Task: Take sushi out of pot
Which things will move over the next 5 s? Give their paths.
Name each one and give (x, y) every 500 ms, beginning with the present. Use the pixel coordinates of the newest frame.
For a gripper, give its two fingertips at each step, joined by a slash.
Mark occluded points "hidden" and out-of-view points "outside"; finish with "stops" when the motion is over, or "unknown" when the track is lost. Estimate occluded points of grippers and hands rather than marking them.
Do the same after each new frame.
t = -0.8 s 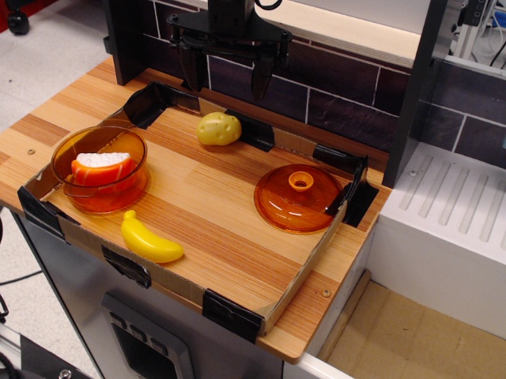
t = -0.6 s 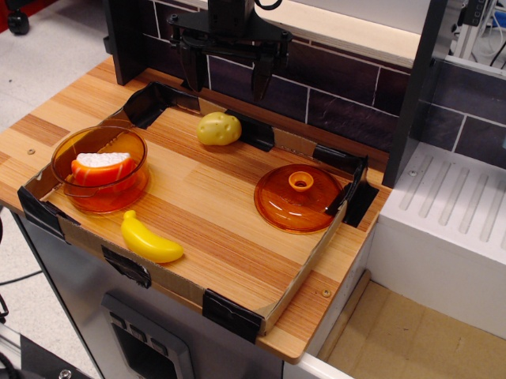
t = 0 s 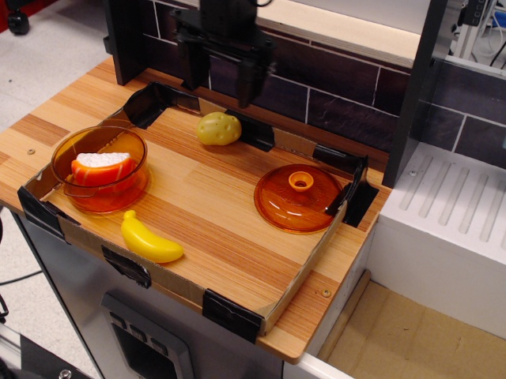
orange and white salmon sushi: (103, 171) (103, 171) (103, 171) (103, 171) (103, 171) (105, 168) (106, 166) (108, 163) (116, 123) (170, 134) (229, 179)
black robot gripper: (195, 88)/(244, 107) (157, 65)/(177, 91) (110, 68)/(100, 99) (90, 107)/(70, 142) (94, 122)/(74, 160) (100, 132)/(82, 166) (105, 143)/(91, 171) (111, 153)/(99, 177) (120, 116)/(109, 139) (175, 128)/(164, 151) (234, 172)/(225, 197)

